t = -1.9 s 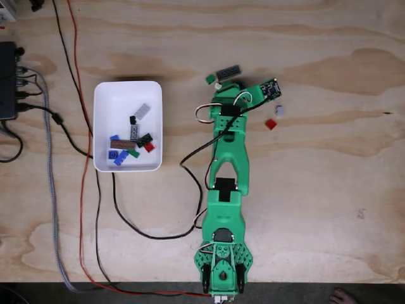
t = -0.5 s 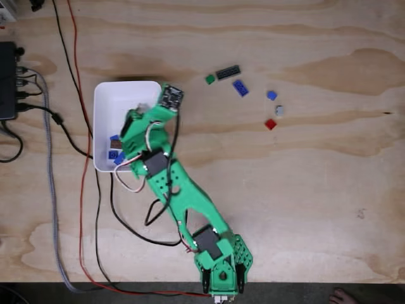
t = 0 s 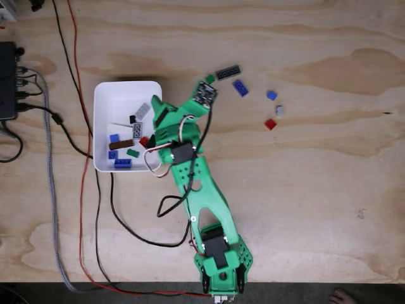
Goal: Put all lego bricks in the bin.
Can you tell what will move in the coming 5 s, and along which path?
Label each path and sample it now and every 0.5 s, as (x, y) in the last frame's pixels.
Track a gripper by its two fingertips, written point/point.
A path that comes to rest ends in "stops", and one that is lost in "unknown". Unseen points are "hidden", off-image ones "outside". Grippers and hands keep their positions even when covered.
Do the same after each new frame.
small green lego brick: (210, 79) (210, 79) (210, 79) hidden hidden hidden hidden (146, 120) stops
gripper: (185, 107)/(173, 98) (225, 110)/(213, 107) (218, 84)/(207, 83) (215, 82)/(212, 82) (214, 86)/(212, 86) (147, 89)/(145, 89) (162, 97)/(145, 93) (220, 90)/(208, 79) (221, 85)/(216, 72) (234, 80)/(232, 68) (237, 86)/(236, 82)

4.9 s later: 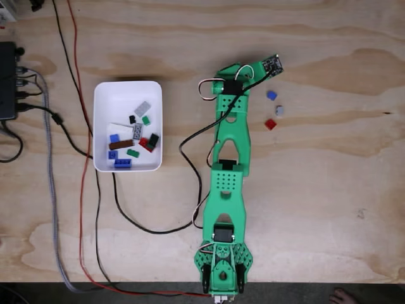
small red lego brick: (270, 124) (270, 124) (270, 124) (270, 124) hidden hidden hidden (209, 110) hidden hidden hidden
gripper: (237, 81)/(236, 77) (232, 99)/(230, 95) (128, 109)/(124, 107) (134, 120)/(128, 116) (236, 115)/(228, 102) (268, 134)/(259, 128) (282, 127)/(276, 123) (237, 108)/(234, 106) (155, 136)/(151, 134) (188, 113)/(173, 100) (244, 111)/(231, 106)

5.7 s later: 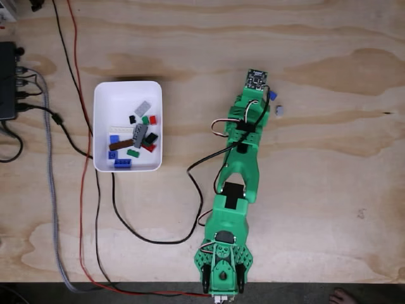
small light grey lego brick: (279, 110) (279, 110) (279, 110) (279, 110) (279, 110) (270, 106) (289, 94) (315, 69) (332, 53) stops
gripper: (255, 95)/(252, 94) (165, 123)/(161, 121) (156, 130)/(137, 118) (272, 133)/(262, 129) (302, 119)/(294, 114) (282, 124)/(271, 119) (278, 107)/(269, 104) (273, 113)/(272, 112) (274, 108)/(261, 101) (278, 97)/(275, 95) (211, 92)/(207, 90)

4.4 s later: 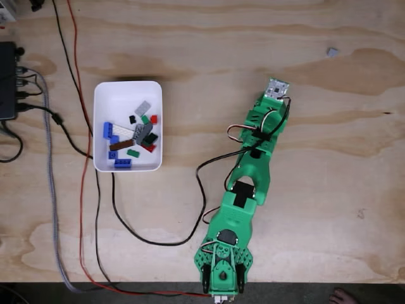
gripper: (278, 96)/(274, 94) (245, 92)/(242, 90) (150, 136)/(145, 133) (215, 98)/(201, 88) (327, 99)/(314, 89) (334, 74)/(321, 67) (338, 63)/(325, 58) (349, 69)/(344, 66) (345, 67)/(340, 65) (299, 123)/(298, 123) (260, 161)/(260, 161)

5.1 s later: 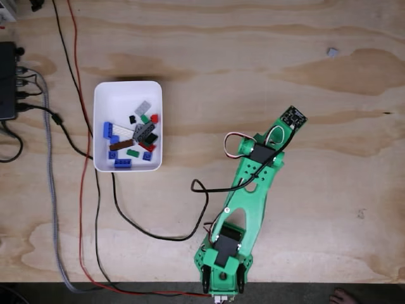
small light grey lego brick: (332, 53) hidden hidden hidden hidden hidden hidden hidden (138, 161) stops
gripper: (263, 158)/(263, 158) (257, 157)/(257, 157) (261, 147)/(261, 147) (275, 128)/(265, 121) (288, 104)/(278, 97) (288, 114)/(285, 112) (230, 104)/(226, 101) (143, 131)/(139, 129) (170, 122)/(157, 114) (237, 166)/(237, 166) (232, 187)/(229, 187)

